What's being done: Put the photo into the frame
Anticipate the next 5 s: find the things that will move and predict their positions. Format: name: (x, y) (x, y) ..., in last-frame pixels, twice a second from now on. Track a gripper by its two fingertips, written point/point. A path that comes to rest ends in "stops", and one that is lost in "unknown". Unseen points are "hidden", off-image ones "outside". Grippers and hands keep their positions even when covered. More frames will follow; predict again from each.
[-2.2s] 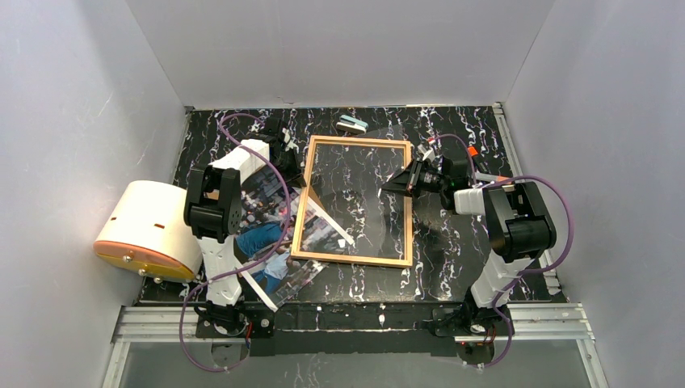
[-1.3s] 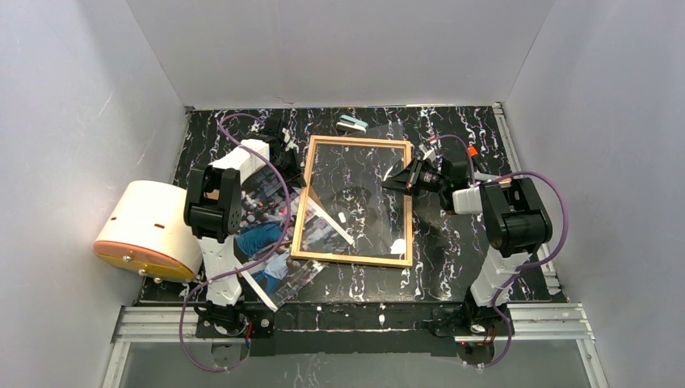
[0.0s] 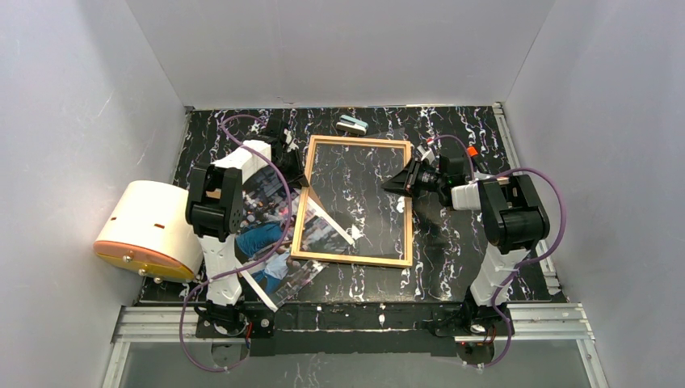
robot's right gripper: (382, 185)/(383, 187) (381, 181)/(389, 190) (382, 185)/(389, 193) (382, 189)/(386, 195) (381, 191)/(385, 196) (381, 191)/(385, 196) (380, 190)/(385, 196) (385, 183)/(392, 193) (403, 182)/(414, 192) (406, 188)/(419, 199) (407, 177)/(421, 188)

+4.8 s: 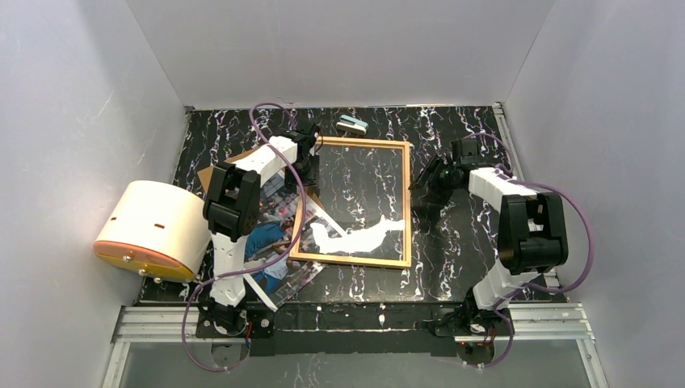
wooden picture frame: (354, 199) (354, 199) (354, 199) (357, 199) (373, 200) (389, 200) stops
clear plastic pane: (354, 199) (354, 199) (354, 199) (357, 199) (373, 200) (389, 200) stops
photo print with white back: (276, 232) (276, 232) (276, 232) (277, 231) (284, 230) (296, 227) (296, 227) (296, 227) (298, 225) (302, 219) (305, 213)
brown backing board: (263, 205) (263, 205) (263, 205) (264, 205) (273, 203) (288, 199) stops
robot's left gripper: (298, 192)/(311, 191) (275, 177)/(292, 173) (255, 221)/(262, 217) (256, 238)/(261, 235) (257, 241)/(261, 239) (257, 233)/(262, 231) (237, 229)/(262, 212) (245, 249)/(267, 229) (252, 239)/(270, 221) (262, 215)/(278, 196) (287, 199)/(300, 178)
robot's right gripper: (410, 186)/(424, 198) (353, 169)/(365, 177) (282, 189)/(292, 194) (280, 188)/(291, 192) (302, 186)/(313, 191) (315, 183)/(329, 188) (312, 189)/(325, 192) stops

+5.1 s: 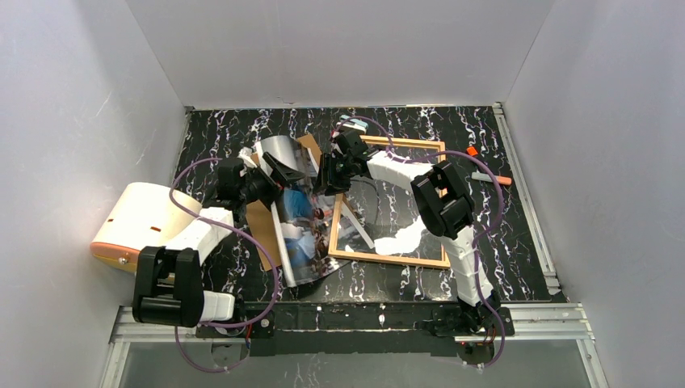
photo print with white back: (305, 212) (306, 214) (300, 207) (293, 197) (283, 188) (270, 183) (273, 181) (280, 178) (281, 176) (281, 173) (281, 169)
robot's left gripper: (293, 194)/(304, 174) (288, 191)/(299, 178) (275, 204)/(278, 201) (268, 197)/(268, 197) (239, 143)/(239, 143) (243, 128)/(243, 128) (246, 129)/(246, 129) (245, 135)/(245, 135) (244, 136)/(244, 136) (243, 134)/(247, 129) (247, 125)/(247, 125)
robot's right gripper: (315, 191)/(327, 194) (314, 191)/(327, 194) (315, 191)/(327, 194) (315, 190)/(327, 193) (312, 161)/(330, 163) (315, 147)/(337, 145) (265, 183)/(288, 167) (248, 182)/(273, 164) (263, 171)/(274, 163) (272, 162)/(272, 162) (265, 161)/(278, 152)

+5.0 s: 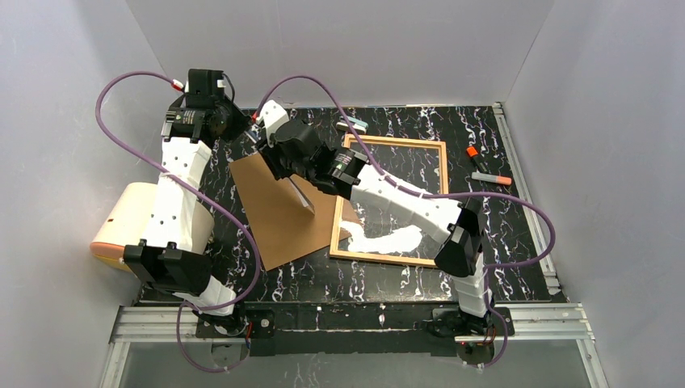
photo print with white back: (280, 168) (279, 168) (281, 168) (329, 157) (365, 161) (378, 178) (391, 195) stops
robot's left gripper: (247, 125)/(247, 125) (247, 126)/(247, 126) (247, 131)/(251, 126) (246, 116)/(268, 92) (262, 126)/(282, 105) (287, 151)/(306, 132) (314, 176)/(334, 161) (318, 184)/(338, 171) (309, 186)/(332, 174) (275, 190)/(302, 179) (259, 220)/(285, 206)
robot's right gripper: (266, 161)/(278, 152) (267, 160)/(278, 152) (272, 157)/(272, 157) (348, 126)/(348, 126) (422, 174)/(422, 174) (434, 197)/(434, 197) (431, 197)/(431, 197) (424, 197)/(434, 204) (434, 195)/(454, 207) (408, 169)/(427, 178) (317, 180)/(333, 181)

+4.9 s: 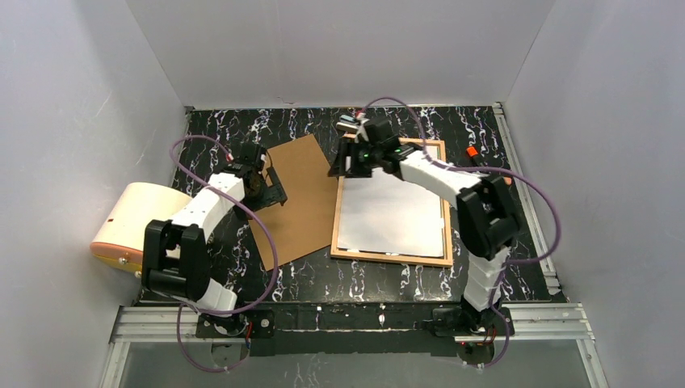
wooden picture frame: (393, 199) (393, 199) (400, 199) (415, 199) (417, 200) (418, 200) (418, 200) (418, 200) (417, 202) (411, 206) (407, 209)
photo print with white back: (392, 197) (392, 197) (398, 197) (414, 197) (415, 198) (416, 198) (417, 199) (417, 199) (415, 201) (410, 204) (406, 207)
brown backing board: (291, 199) (292, 199) (298, 199) (315, 198) (316, 198) (316, 198) (318, 198) (320, 197) (317, 202) (309, 208) (301, 202)
robot's left gripper: (254, 217)/(281, 203) (268, 228)/(290, 215) (259, 234)/(281, 221) (257, 237)/(278, 225) (260, 237)/(279, 225) (259, 238)/(273, 230) (259, 238)/(277, 228) (261, 237)/(281, 226) (273, 227)/(280, 222) (270, 227)/(286, 215) (260, 215)/(277, 204)
robot's right gripper: (329, 173)/(346, 175) (311, 189)/(327, 192) (319, 187)/(338, 189) (336, 188)/(358, 189) (333, 190)/(355, 189) (332, 168)/(354, 164) (335, 174)/(358, 170) (336, 172)/(358, 171) (332, 174)/(352, 176) (329, 176)/(349, 178) (326, 173)/(342, 177)

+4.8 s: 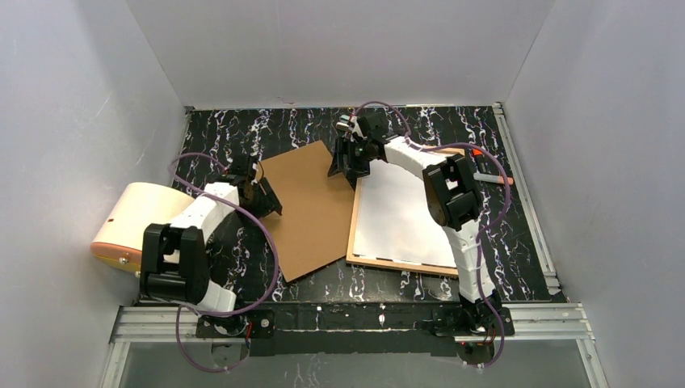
brown backing board: (306, 208) (296, 195) (288, 190) (284, 190) (284, 190) (284, 189) (298, 188) (315, 200) (323, 208) stops
robot's left gripper: (265, 223)/(281, 212) (253, 201)/(270, 192) (243, 181)/(261, 171) (238, 183)/(257, 175) (237, 178)/(256, 170) (239, 178)/(258, 170) (247, 183)/(265, 176) (271, 213)/(286, 205) (277, 219)/(290, 212) stops
robot's right gripper: (327, 175)/(344, 178) (325, 169)/(338, 174) (322, 171)/(333, 178) (318, 172)/(329, 180) (315, 174)/(327, 183) (317, 173)/(331, 182) (327, 165)/(343, 174) (344, 163)/(359, 172) (356, 179)/(369, 185) (361, 193)/(376, 199) (359, 192)/(374, 200)

